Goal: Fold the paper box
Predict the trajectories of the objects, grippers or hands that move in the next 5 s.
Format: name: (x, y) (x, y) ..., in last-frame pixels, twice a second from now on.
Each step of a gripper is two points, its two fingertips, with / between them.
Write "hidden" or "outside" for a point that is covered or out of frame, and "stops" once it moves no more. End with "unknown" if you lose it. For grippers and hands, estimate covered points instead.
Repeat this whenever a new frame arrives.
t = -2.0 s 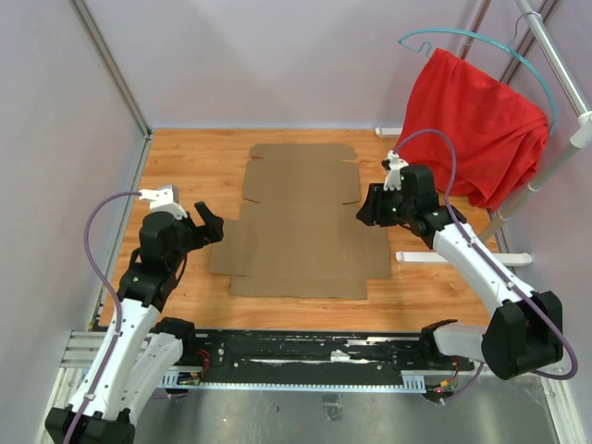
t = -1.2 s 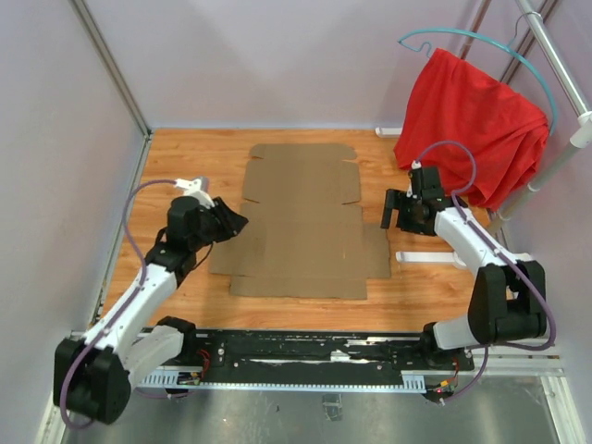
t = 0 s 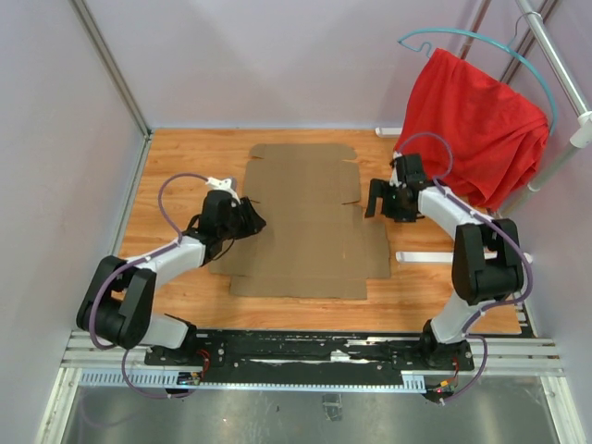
brown cardboard box blank: (300, 226) (300, 226) (300, 226) (300, 226) (301, 226) (300, 226) (295, 227) (291, 228) (284, 228) (276, 228) (274, 227)
robot's left gripper: (253, 224)/(264, 221) (221, 209)/(240, 198) (229, 218)/(247, 207) (235, 209)/(251, 200) (242, 206)/(251, 201) (245, 201)/(254, 197) (258, 205)/(267, 201) (254, 206)/(264, 203) (252, 207)/(261, 204) (252, 210)/(261, 208) (257, 208)/(266, 205)
robot's right gripper: (366, 216)/(393, 220) (342, 203)/(368, 206) (342, 204)/(367, 207) (339, 204)/(363, 207) (338, 204)/(361, 207) (338, 204)/(361, 207) (334, 208)/(357, 210) (335, 210)/(359, 213) (323, 216)/(346, 217) (313, 213)/(336, 213) (294, 206)/(315, 205)

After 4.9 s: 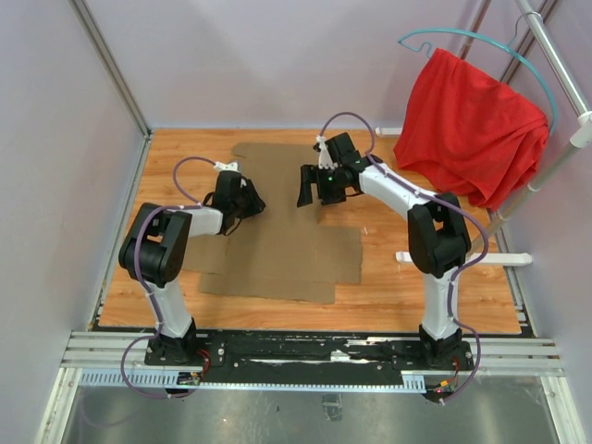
brown cardboard box blank: (274, 228) (276, 227) (277, 231) (278, 232) (279, 231) (282, 229) (285, 227) (290, 221) stops
robot's left gripper: (257, 208)/(265, 205) (260, 207)/(268, 204) (260, 213)/(270, 209) (237, 207)/(255, 200) (229, 227)/(243, 221) (248, 244)/(256, 242) (262, 248)/(270, 246) (269, 238)/(277, 236) stops
robot's right gripper: (298, 206)/(320, 205) (285, 217)/(305, 217) (295, 213)/(317, 212) (323, 208)/(349, 206) (339, 224)/(362, 221) (357, 249)/(357, 249) (356, 242)/(378, 241) (356, 239)/(384, 241) (353, 234)/(377, 237) (344, 193)/(370, 194) (343, 219)/(369, 219)

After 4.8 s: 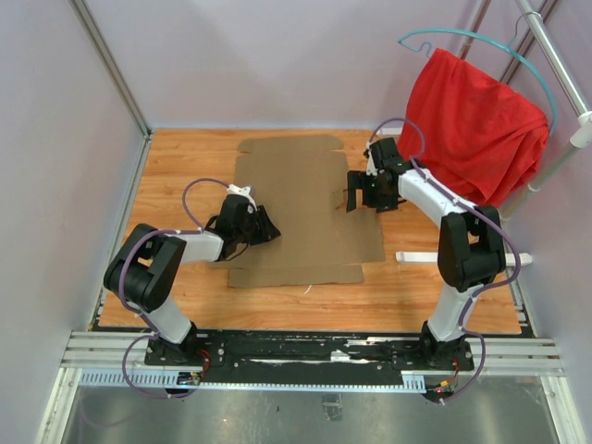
brown cardboard box blank: (292, 216) (289, 220) (289, 220) (290, 221) (290, 225) (288, 227) (284, 224) (280, 228) stops
robot's left gripper: (271, 235)/(279, 233) (253, 228)/(267, 224) (231, 202)/(246, 197) (228, 203)/(245, 198) (223, 199)/(241, 193) (222, 199)/(240, 193) (223, 210)/(242, 205) (230, 227)/(247, 222) (242, 240)/(256, 236) (239, 234)/(254, 229) (231, 245)/(246, 240)
robot's right gripper: (348, 210)/(375, 211) (333, 218)/(359, 216) (326, 197)/(343, 196) (333, 198)/(334, 197) (328, 190)/(328, 190) (311, 168)/(311, 168) (321, 192)/(321, 192) (296, 209)/(314, 206) (296, 213)/(313, 211) (329, 206)/(329, 206) (336, 270)/(363, 267)

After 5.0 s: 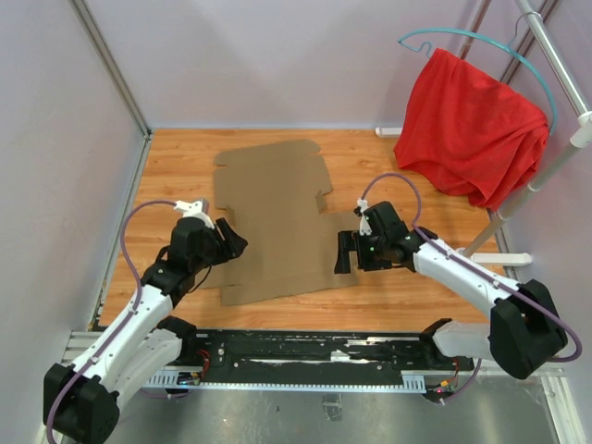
brown cardboard box blank: (280, 228) (280, 228) (285, 222) (291, 218) (294, 218) (296, 218) (297, 218) (294, 220) (289, 223) (295, 222) (307, 215)
robot's left gripper: (231, 246)/(246, 241) (249, 260)/(261, 256) (261, 256)/(273, 252) (264, 247)/(277, 244) (266, 246)/(278, 243) (272, 249)/(283, 246) (271, 249)/(283, 246) (269, 251)/(281, 248) (267, 251)/(279, 248) (247, 251)/(264, 247) (238, 276)/(255, 270)
robot's right gripper: (337, 270)/(365, 267) (341, 280)/(370, 278) (328, 278)/(357, 274) (327, 284)/(356, 279) (319, 275)/(349, 270) (292, 278)/(320, 271) (322, 267)/(353, 263) (343, 286)/(372, 287) (350, 284)/(355, 284) (358, 273)/(359, 273) (366, 269)/(366, 269)

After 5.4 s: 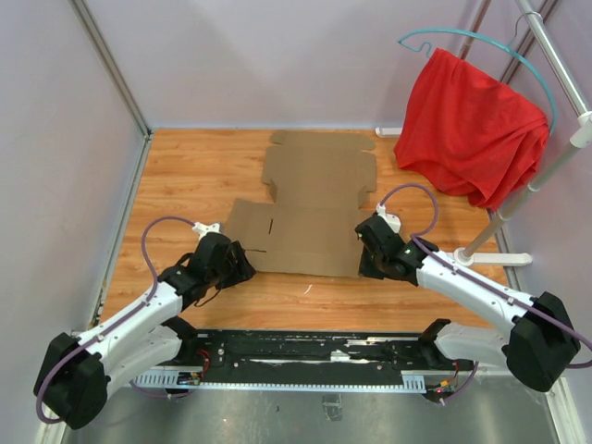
robot's left gripper: (236, 276)/(254, 270) (235, 272)/(252, 266) (243, 265)/(258, 260) (247, 263)/(262, 259) (263, 262)/(275, 258) (270, 267)/(282, 264) (274, 267)/(286, 263) (273, 266)/(285, 263) (268, 271)/(279, 267) (251, 259)/(267, 255) (246, 232)/(263, 228)
robot's right gripper: (362, 270)/(363, 270) (363, 271)/(363, 271) (364, 274)/(365, 274) (363, 278)/(364, 278) (358, 281)/(359, 281) (353, 283)/(356, 283) (340, 282)/(355, 280) (330, 283)/(345, 280) (330, 279)/(345, 275) (337, 264)/(368, 257) (349, 208)/(377, 207)

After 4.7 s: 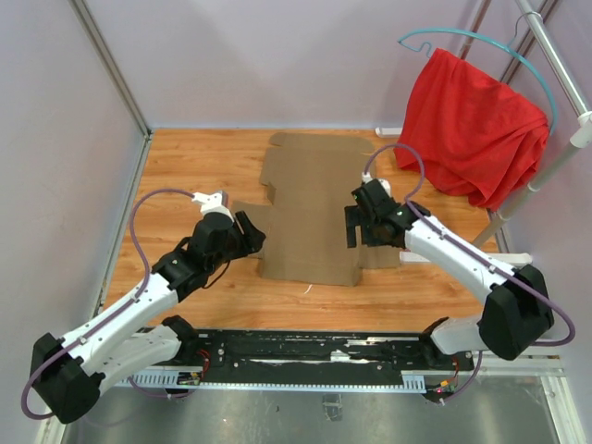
brown cardboard box blank: (314, 214) (314, 214) (314, 214) (302, 233) (296, 240) (296, 240) (301, 240) (300, 238) (297, 239) (295, 239) (293, 235)
robot's left gripper: (247, 238)/(264, 234) (243, 235)/(261, 231) (242, 235)/(260, 232) (242, 237)/(260, 234) (235, 236)/(255, 231) (233, 217)/(250, 212) (228, 209)/(247, 203) (220, 214)/(239, 203) (230, 202)/(243, 190) (238, 206)/(249, 194) (243, 185)/(244, 183)
robot's right gripper: (353, 241)/(385, 239) (345, 201)/(368, 200) (356, 205)/(358, 204) (343, 209)/(343, 209) (335, 215)/(335, 215) (338, 217)/(339, 217) (345, 217)/(345, 217) (346, 213)/(346, 213) (343, 216)/(343, 216) (341, 217)/(341, 217) (338, 219)/(338, 219)

